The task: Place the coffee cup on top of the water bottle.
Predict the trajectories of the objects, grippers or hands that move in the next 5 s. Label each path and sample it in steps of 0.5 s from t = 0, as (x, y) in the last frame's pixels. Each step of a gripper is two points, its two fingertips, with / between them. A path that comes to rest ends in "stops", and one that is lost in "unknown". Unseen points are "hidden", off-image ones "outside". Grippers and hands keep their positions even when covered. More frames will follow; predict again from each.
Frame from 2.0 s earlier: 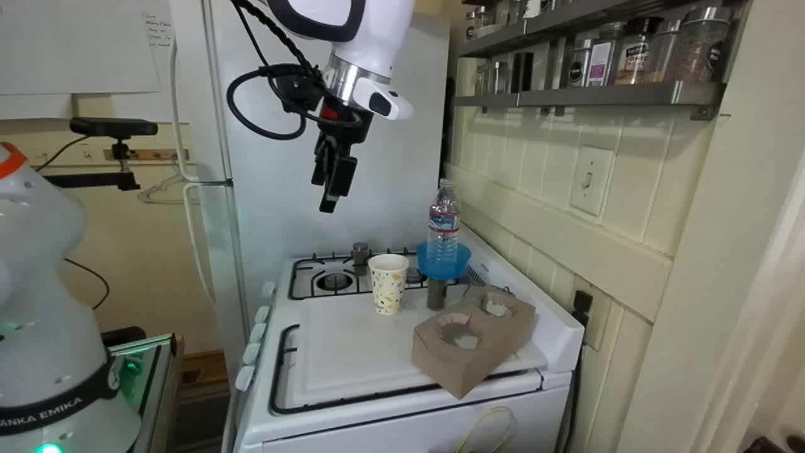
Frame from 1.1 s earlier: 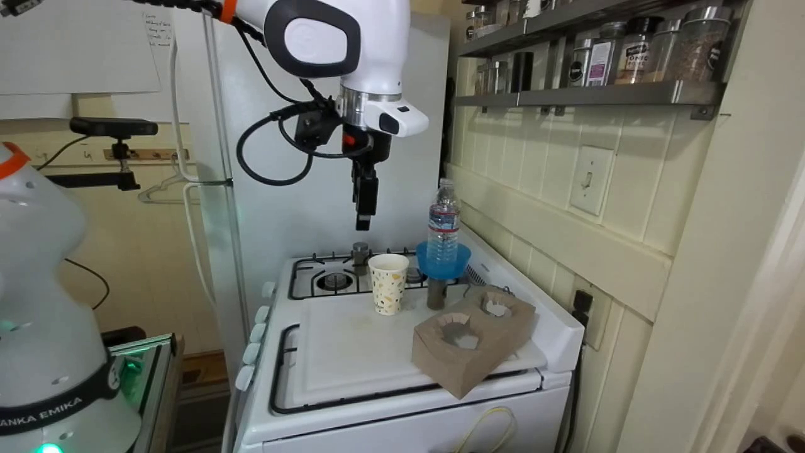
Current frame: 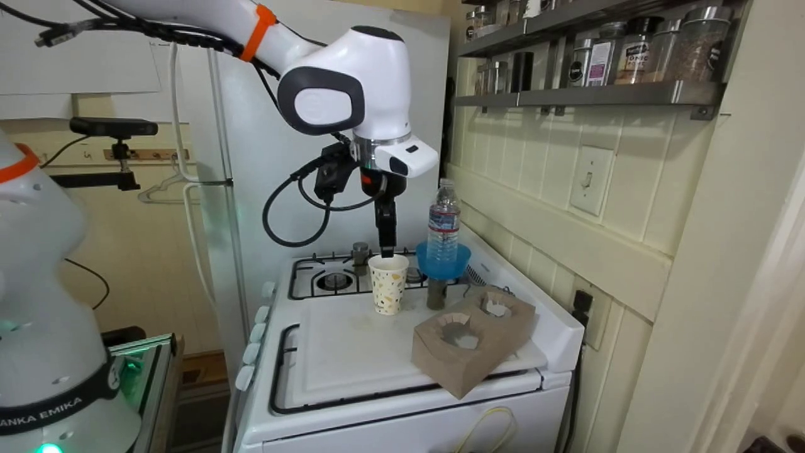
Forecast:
speckled paper coffee cup: (389, 284) (389, 284) (389, 284) (386, 278) (384, 271) (355, 227) (347, 158) (365, 121) (400, 108) (427, 101) (424, 106)
gripper: (387, 257)/(384, 229) (388, 273)/(387, 244) (384, 278)/(384, 254) (380, 277)/(380, 268) (380, 271)/(380, 270) (358, 225)/(358, 224) (335, 152)/(335, 151) (360, 98)/(360, 98) (407, 85)/(407, 85) (435, 83)/(435, 83) (419, 93)/(419, 92)

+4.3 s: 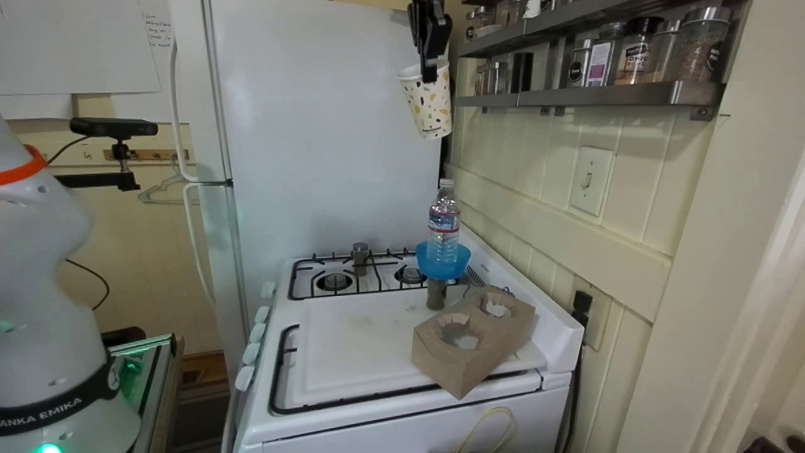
speckled paper coffee cup: (428, 99) (425, 105) (422, 110) (419, 115) (428, 120) (437, 125) (444, 129) stops
gripper: (430, 83)/(430, 82) (427, 89)/(427, 88) (421, 96)/(420, 96) (425, 98)/(424, 98) (434, 106)/(433, 105) (441, 114)/(441, 114) (456, 111)/(456, 111) (461, 119)/(461, 118) (453, 110)/(452, 110) (451, 112)/(450, 112) (451, 117)/(451, 117)

